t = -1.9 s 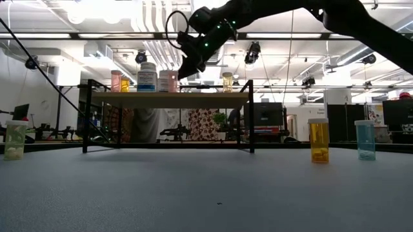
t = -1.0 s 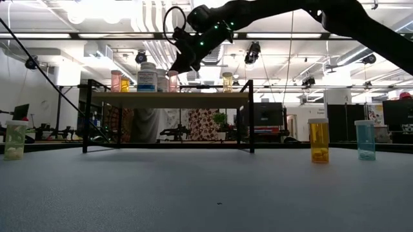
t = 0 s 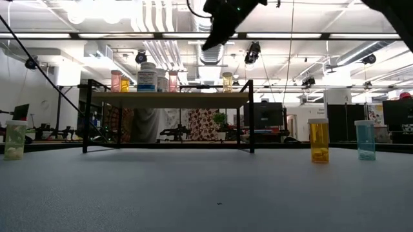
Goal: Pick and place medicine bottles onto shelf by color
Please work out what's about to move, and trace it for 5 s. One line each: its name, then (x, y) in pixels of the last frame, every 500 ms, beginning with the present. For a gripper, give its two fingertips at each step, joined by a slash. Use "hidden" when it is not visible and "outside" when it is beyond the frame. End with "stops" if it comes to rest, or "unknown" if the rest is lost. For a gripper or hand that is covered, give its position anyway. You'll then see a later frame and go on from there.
robot's left gripper: outside (163, 2)/(163, 2) (162, 48)/(162, 48) (160, 67)/(160, 67) (155, 71)/(155, 71) (151, 66)/(151, 66) (149, 67)/(149, 67) (145, 68)/(145, 68) (144, 67)/(144, 67) (146, 66)/(146, 66) (150, 48)/(150, 48)
robot's right gripper: (200, 49)/(200, 49) (218, 42)/(218, 42) (231, 43)/(231, 43) (238, 42)/(238, 42) (237, 42)/(237, 42) (237, 43)/(237, 43) (238, 45)/(238, 45) (239, 47)/(239, 47) (239, 47)/(239, 47) (239, 49)/(239, 49) (240, 54)/(240, 54)

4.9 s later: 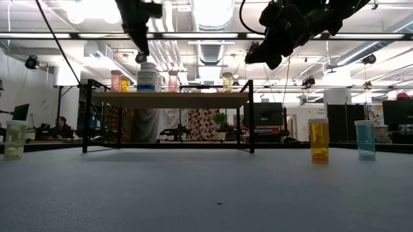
orange pill bottle: (319, 140) (319, 140) (319, 140) (319, 140) (319, 140) (319, 140) (296, 108) (262, 98) (275, 155) (284, 156) (282, 151)
robot's left gripper: (147, 54)/(147, 54) (170, 11)/(170, 11) outside outside outside outside outside (152, 3)/(152, 3) (142, 3)/(142, 3) (141, 5)/(141, 5) (142, 8)/(142, 8)
robot's right gripper: (240, 55)/(240, 55) (243, 60)/(243, 60) (264, 54)/(264, 54) (296, 72)/(291, 76) (317, 102)/(300, 108) (309, 118)/(296, 122) (291, 95)/(286, 99) (233, 1)/(232, 9) (229, 37)/(227, 41) (268, 97)/(251, 109) (279, 148)/(259, 154)

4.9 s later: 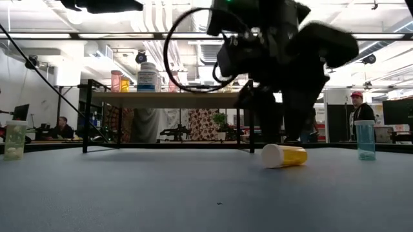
orange pill bottle: (285, 156) (271, 130) (258, 104) (241, 72) (222, 40) (204, 7) hidden hidden hidden hidden hidden
robot's left gripper: (141, 7)/(141, 7) (142, 7)/(142, 7) (143, 5)/(143, 5) outside outside outside outside (199, 1)/outside outside stops
robot's right gripper: (276, 137)/(256, 144) (275, 161)/(262, 163) (253, 113)/(245, 115) (188, 24)/(189, 27) outside outside outside outside outside outside outside

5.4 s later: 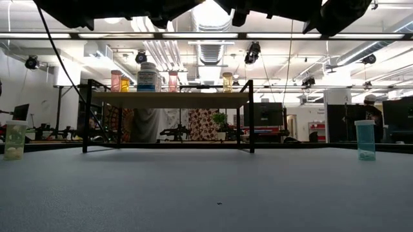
orange pill bottle: (199, 0) (197, 2) (194, 4) (191, 6) (191, 6) (192, 8) (196, 16) (205, 36) (210, 75) (212, 90) (213, 89)
robot's left gripper: outside (190, 10)/(190, 8) (188, 13)/(188, 11) (188, 16)/(188, 14) (188, 15)/(189, 13) (188, 15)/(188, 11) (171, 12)/(169, 7) (153, 3)/outside outside stops
robot's right gripper: outside outside outside outside outside outside outside (197, 27)/(201, 29) (204, 67)/(208, 69) (203, 82)/(207, 84) (204, 85)/(210, 87)

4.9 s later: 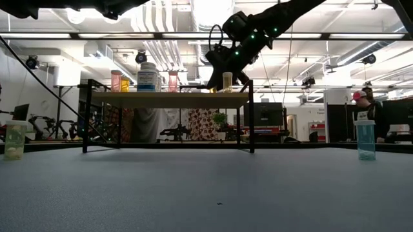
orange pill bottle: (213, 90) (213, 89) (213, 89) (213, 89) (213, 89) (213, 89) (217, 89) (221, 88) (223, 88) stops
robot's right gripper: (204, 85)/(209, 87) (206, 78)/(212, 81) (210, 66)/(216, 69) (206, 71)/(207, 72) (208, 75)/(208, 75) (208, 78)/(208, 78) (211, 78)/(211, 78) (217, 78)/(217, 78) (218, 78)/(218, 78) (218, 78)/(218, 78) (218, 73)/(218, 73)

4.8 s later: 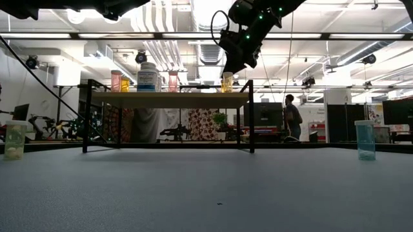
pale green pill bottle: (15, 140) (15, 140) (15, 140) (15, 140) (15, 140) (15, 140) (17, 136) (19, 133) (70, 146) (120, 159) (120, 159)
robot's left gripper: outside outside (152, 2)/outside (159, 25)/(152, 4) (36, 101)/(42, 102) (18, 109)/(25, 114) (11, 123)/(16, 127) (17, 117)/(21, 118) (122, 19)/(119, 2) (156, 28)/(149, 19) (147, 105)/(132, 97)
robot's right gripper: (219, 76)/(219, 76) (217, 56)/(217, 56) (231, 24)/(231, 24) (245, 30)/(245, 30) (250, 42)/(250, 42) (252, 47)/(252, 47) (252, 47)/(252, 47) (254, 51)/(254, 51) (268, 57)/(268, 57) (276, 69)/(276, 69) (273, 66)/(273, 66)

